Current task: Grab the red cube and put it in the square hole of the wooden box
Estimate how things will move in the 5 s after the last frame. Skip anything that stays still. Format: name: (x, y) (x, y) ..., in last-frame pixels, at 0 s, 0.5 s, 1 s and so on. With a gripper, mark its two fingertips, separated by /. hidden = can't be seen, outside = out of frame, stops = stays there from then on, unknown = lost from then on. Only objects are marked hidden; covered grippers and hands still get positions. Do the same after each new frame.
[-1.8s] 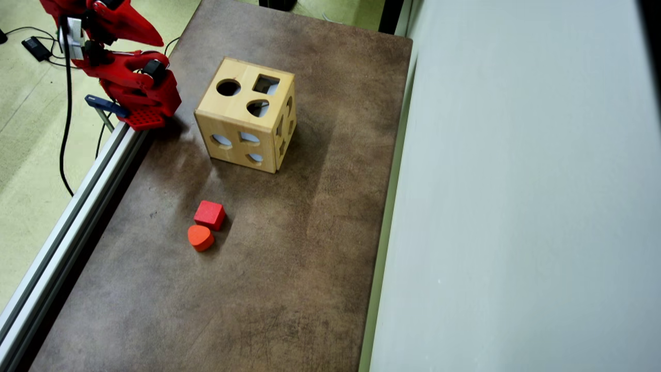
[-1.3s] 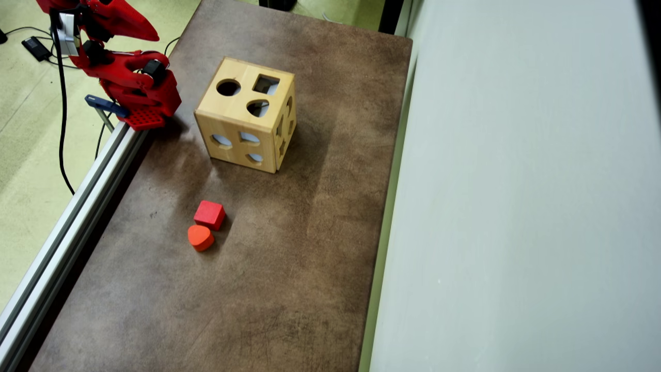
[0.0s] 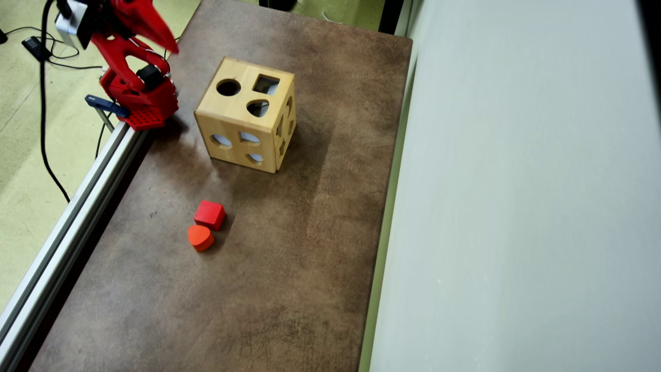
gripper: (187, 65)/(187, 65) (138, 183)/(138, 183) (187, 198)/(187, 198) (206, 196)/(206, 196) (206, 198)/(206, 198) (210, 204)/(210, 204) (212, 208)/(212, 208) (208, 201)/(208, 201) (207, 200)/(207, 201) (197, 206)/(187, 218) (194, 206)/(177, 228)

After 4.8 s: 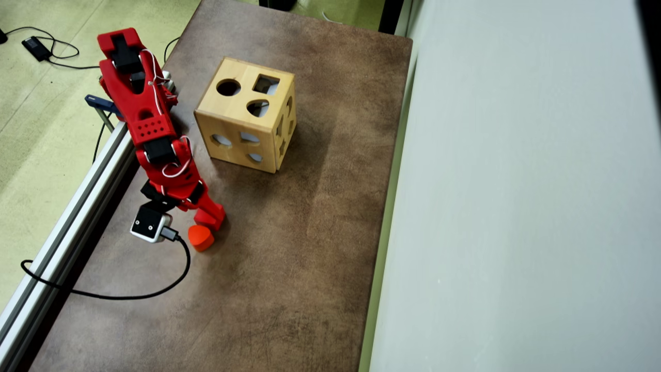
red cube: (210, 215) (210, 215) (210, 215) (208, 215) (206, 216) (205, 216) (188, 180) (199, 105) (231, 71) (250, 67) (261, 65)
gripper: (193, 207)/(175, 229) (204, 202)/(189, 225) (204, 201)/(190, 224) (200, 203)/(185, 226) (201, 203)/(193, 215) (201, 204)/(193, 216) (186, 170)/(175, 182) (200, 103)/(187, 112) (229, 68)/(220, 80) (251, 71)/(242, 83) (257, 52)/(252, 65)

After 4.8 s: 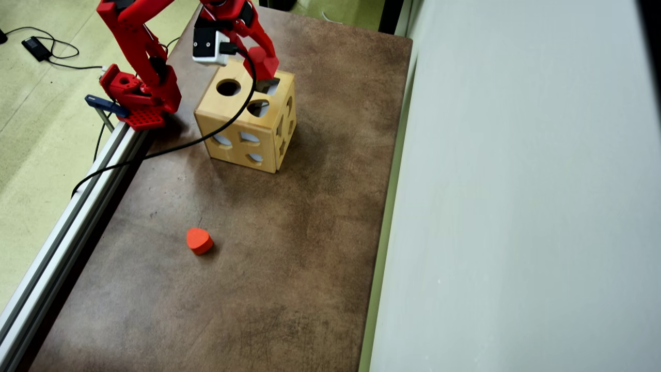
red cube: (261, 64) (260, 65) (259, 66) (258, 71) (258, 76) (259, 78) (259, 80) (260, 79) stops
gripper: (257, 58)/(250, 70) (254, 58)/(249, 70) (253, 59)/(248, 71) (253, 63)/(248, 75) (253, 70)/(247, 81) (254, 71)/(247, 82) stops

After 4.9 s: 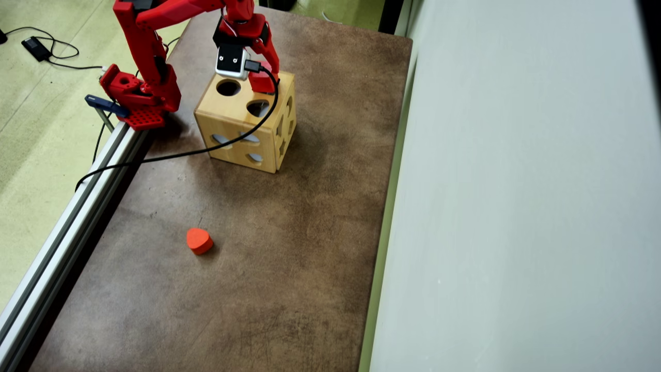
gripper: (258, 72)/(252, 83) (258, 72)/(252, 82) (259, 69)/(252, 80) (260, 70)/(254, 81) (258, 71)/(252, 81) (258, 74)/(252, 84) (256, 73)/(247, 88) (246, 43)/(236, 64) (177, 1)/(173, 28) (144, 11)/(132, 37) (142, 12)/(142, 13)

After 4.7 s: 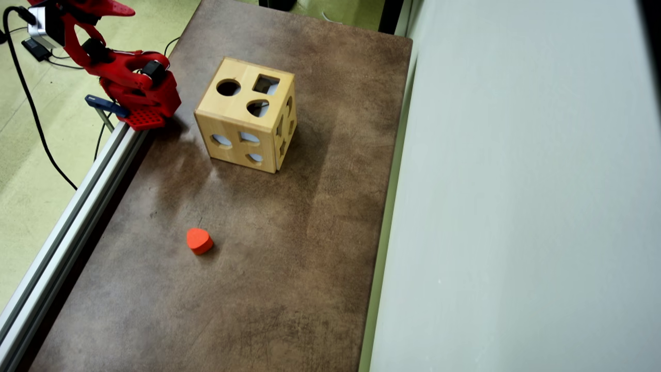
gripper: (144, 12)/(132, 35) (142, 12)/(142, 13) stops

